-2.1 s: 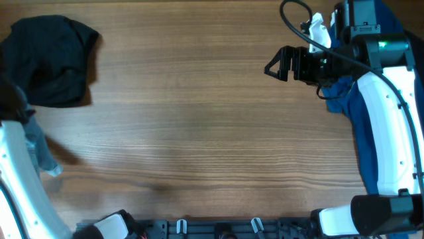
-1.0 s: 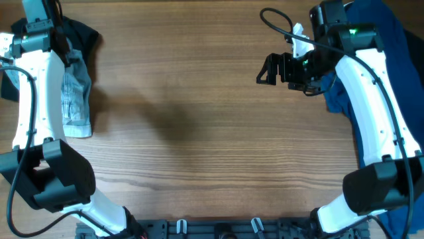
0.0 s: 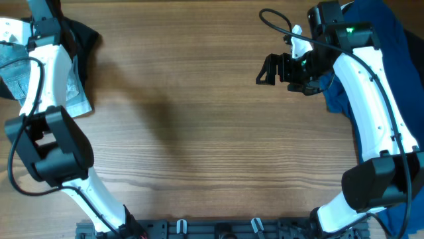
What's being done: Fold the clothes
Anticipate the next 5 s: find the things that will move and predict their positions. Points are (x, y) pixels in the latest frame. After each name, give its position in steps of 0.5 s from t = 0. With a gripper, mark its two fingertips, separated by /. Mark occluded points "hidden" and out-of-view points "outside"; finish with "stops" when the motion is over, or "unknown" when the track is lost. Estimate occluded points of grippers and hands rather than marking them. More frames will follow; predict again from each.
robot's left gripper: (28, 34)/(28, 33) (51, 43)/(60, 14) outside (76, 49)/(76, 49) (53, 68)/(53, 68) (64, 55)/(64, 55) (78, 56)/(78, 55) (70, 102)/(75, 97) (45, 143)/(85, 120) (53, 158)/(97, 132) outside/(50, 172)
robot's right gripper: (258, 81)/(287, 88) (259, 84)/(288, 92) (258, 84)/(287, 91) (259, 85)/(288, 92) (259, 87)/(288, 93) (264, 87)/(295, 90) (288, 56)/(327, 54) (340, 32)/(394, 33) (337, 30)/(389, 31) (332, 29)/(384, 30) (332, 29)/(384, 30)

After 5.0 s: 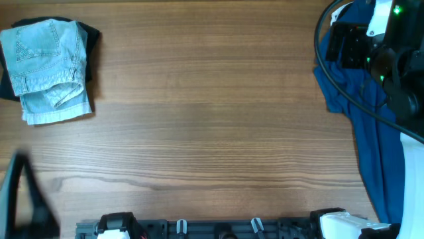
robot's left gripper: outside/(55, 156) outside outside (98, 129)/(139, 130) (112, 133)/(148, 135) stops
robot's right gripper: (332, 29)/(384, 30) (332, 29)/(384, 30) (332, 30)/(384, 30) (332, 29)/(384, 30) (332, 29)/(384, 30) (332, 29)/(384, 30) (335, 27)/(387, 29) (396, 90)/outside (331, 120)/(356, 136) (295, 134)/(328, 135) (295, 132)/(329, 131)

